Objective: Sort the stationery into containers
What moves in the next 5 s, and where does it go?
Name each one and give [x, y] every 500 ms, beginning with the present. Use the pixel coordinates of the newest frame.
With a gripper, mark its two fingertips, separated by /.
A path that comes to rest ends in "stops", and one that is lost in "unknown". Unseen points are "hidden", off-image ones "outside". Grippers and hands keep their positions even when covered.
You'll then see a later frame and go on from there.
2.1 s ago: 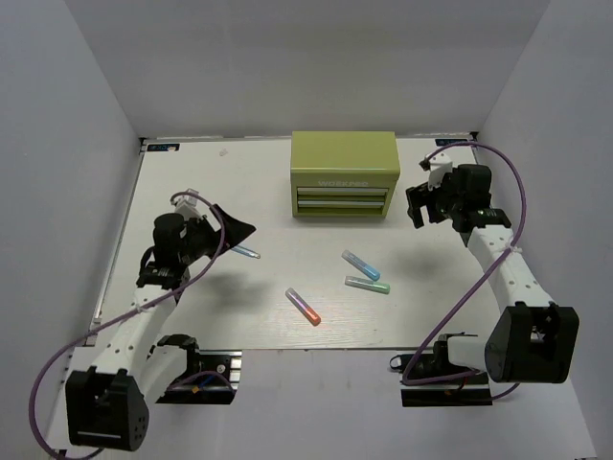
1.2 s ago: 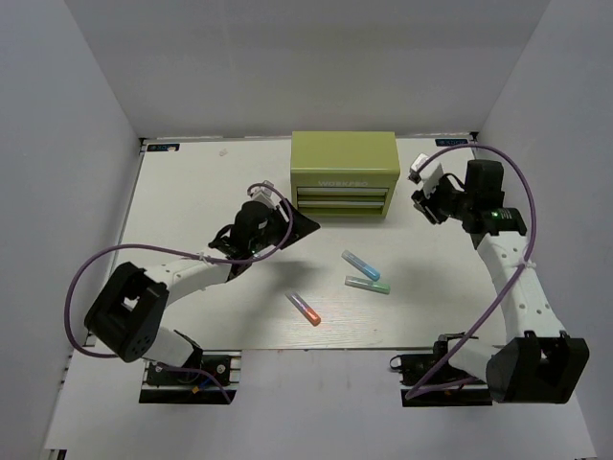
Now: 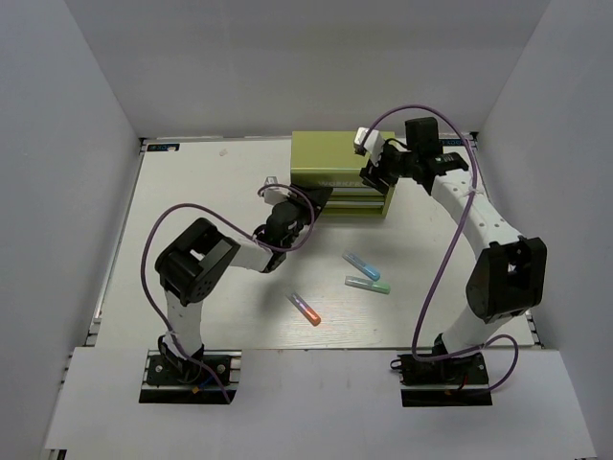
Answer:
robot's left gripper: [323, 198]/[330, 188] [325, 197]/[331, 187] [329, 194]/[331, 187] [333, 190]/[333, 185] [333, 188]/[333, 186] [334, 192]/[334, 190] [335, 204]/[336, 202] [336, 217]/[337, 210] [326, 234]/[331, 222] [294, 252]/[312, 238] [255, 277]/[281, 263]
robot's right gripper: [363, 182]/[370, 162] [363, 177]/[371, 157] [364, 177]/[371, 157] [366, 179]/[373, 159] [367, 182]/[374, 159] [367, 176]/[373, 158] [367, 175]/[373, 159] [365, 177]/[375, 154] [372, 189]/[383, 163] [378, 231]/[379, 229] [361, 275]/[367, 261]

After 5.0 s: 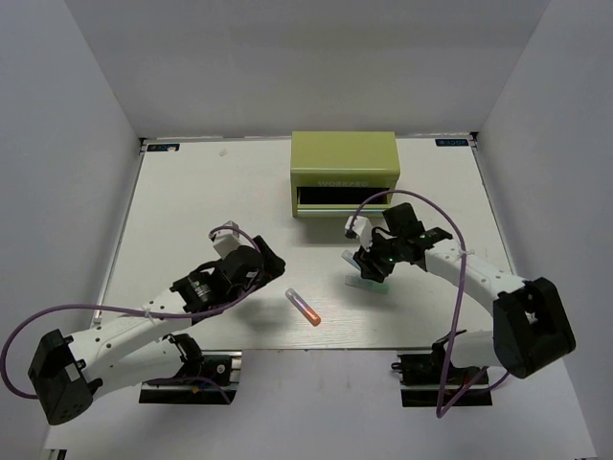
blue highlighter: [361, 265] [363, 267] [355, 247] [346, 222] hidden hidden hidden hidden hidden hidden hidden
orange highlighter: [303, 307] [303, 307] [303, 307] [303, 307] [303, 307] [303, 307] [306, 300] [314, 282] [327, 247] [347, 194] [345, 186]
robot's left gripper: [256, 275]/[282, 262] [261, 281]/[289, 270] [279, 275]/[309, 275] [275, 282]/[304, 276] [284, 298]/[311, 280] [290, 308]/[316, 290] [294, 314]/[316, 298] [306, 309]/[312, 305] [330, 245]/[337, 240] [346, 198]/[350, 192] [348, 187]/[350, 180]
robot's right gripper: [362, 275]/[368, 261] [358, 268]/[368, 254] [361, 270]/[365, 264] [347, 238]/[349, 229] [348, 204]/[350, 196] [349, 200]/[353, 181] [350, 194]/[359, 176] [362, 221]/[372, 203] [378, 249]/[392, 231] [388, 252]/[404, 235] [391, 255]/[408, 239]

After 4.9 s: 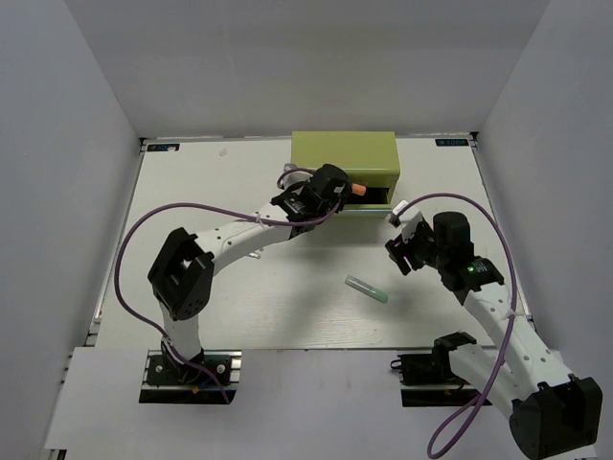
orange highlighter: [345, 186] [345, 188] [342, 198] [341, 201] [341, 201] [341, 201] hidden hidden hidden hidden hidden
green highlighter: [367, 289] [367, 289] [367, 289] [367, 289] [367, 286] [359, 246] hidden hidden hidden hidden hidden
robot's left gripper: [346, 189]/[349, 182] [347, 190]/[349, 182] [342, 200]/[347, 180] [294, 223]/[311, 205] [246, 285]/[270, 265] [246, 292]/[270, 273] [247, 296]/[271, 277] [247, 297]/[271, 277] [248, 297]/[272, 277] [249, 297]/[272, 278] [259, 290]/[282, 272]
robot's right gripper: [390, 254]/[407, 238] [391, 255]/[408, 239] [384, 265]/[399, 245] [369, 293]/[377, 269] [362, 287]/[368, 273] [357, 258]/[359, 251] [344, 207]/[346, 200] [345, 196]/[347, 188] [345, 196]/[346, 190] [333, 215]/[333, 215] [337, 207]/[337, 207]

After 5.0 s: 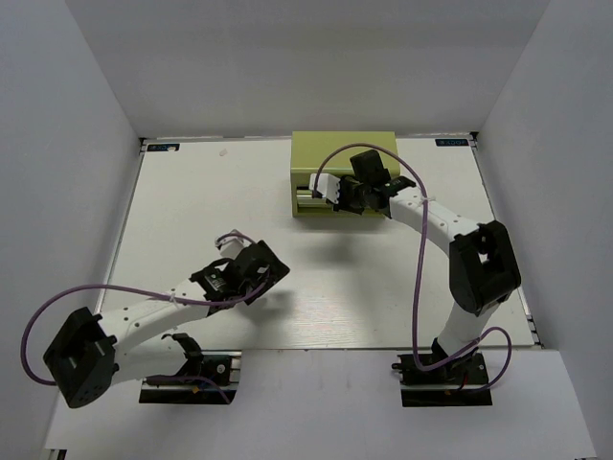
robot's left gripper: [263, 287]/[286, 269] [308, 238]/[316, 231] [325, 226]/[331, 218] [333, 207]/[339, 196] [334, 206]/[340, 195] [333, 203]/[337, 196] [334, 202]/[337, 196] [334, 207]/[336, 202] [334, 225]/[336, 220] [329, 237]/[338, 224] [318, 238]/[331, 229]
robot's right gripper: [339, 203]/[339, 203] [346, 195]/[346, 195] [355, 175]/[363, 156] [358, 171]/[368, 152] [358, 164]/[368, 146] [355, 176]/[365, 156] [356, 181]/[366, 160] [359, 175]/[369, 155] [359, 175]/[370, 155] [359, 175]/[370, 155] [363, 183]/[371, 163]

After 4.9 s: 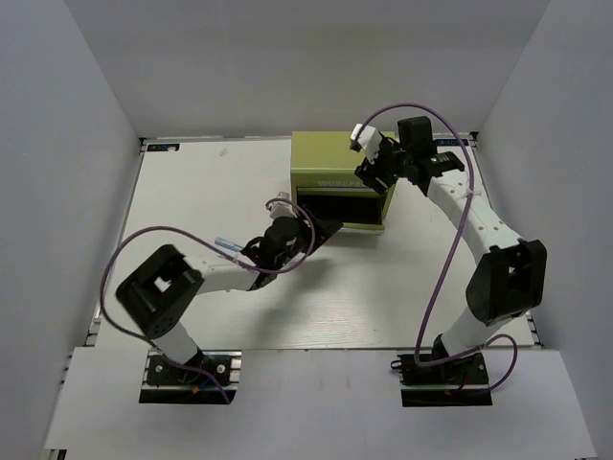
slim light-blue pen: [238, 248] [238, 248] [238, 248] [238, 249] [243, 252] [248, 255] [284, 235] [328, 218] [347, 218] hidden hidden
robot's left gripper: [328, 234]/[340, 224] [273, 270]/[273, 270] [233, 305]/[245, 296] [221, 308]/[233, 297] [220, 309]/[232, 298] [220, 308]/[232, 297] [226, 301]/[238, 290] [235, 296]/[248, 286] [240, 293]/[252, 283] [244, 292]/[256, 283] [246, 290]/[259, 281]
robot's right gripper: [364, 182]/[375, 161] [328, 202]/[329, 199] [261, 244]/[263, 225] [240, 254]/[246, 235] [242, 252]/[247, 238] [252, 257]/[253, 253] [289, 226]/[290, 222] [347, 219]/[349, 215] [355, 214]/[360, 203] [337, 236]/[337, 236] [333, 230]/[333, 230]

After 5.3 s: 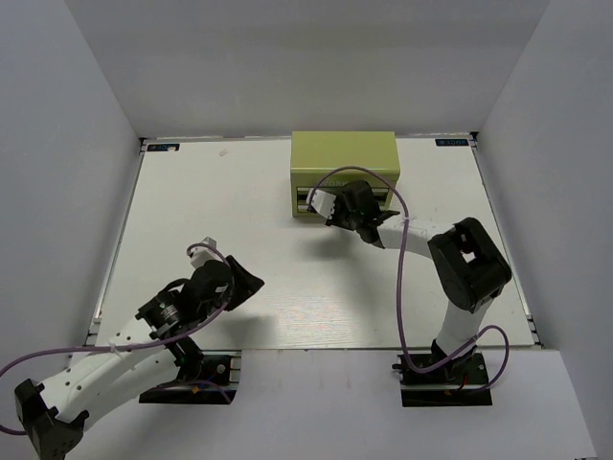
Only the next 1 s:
robot's left gripper: [249, 290]/[262, 281] [252, 289]/[266, 281] [260, 267]/[288, 259]
robot's right gripper: [340, 210]/[340, 210] [340, 212]/[340, 212] [337, 225]/[356, 201]

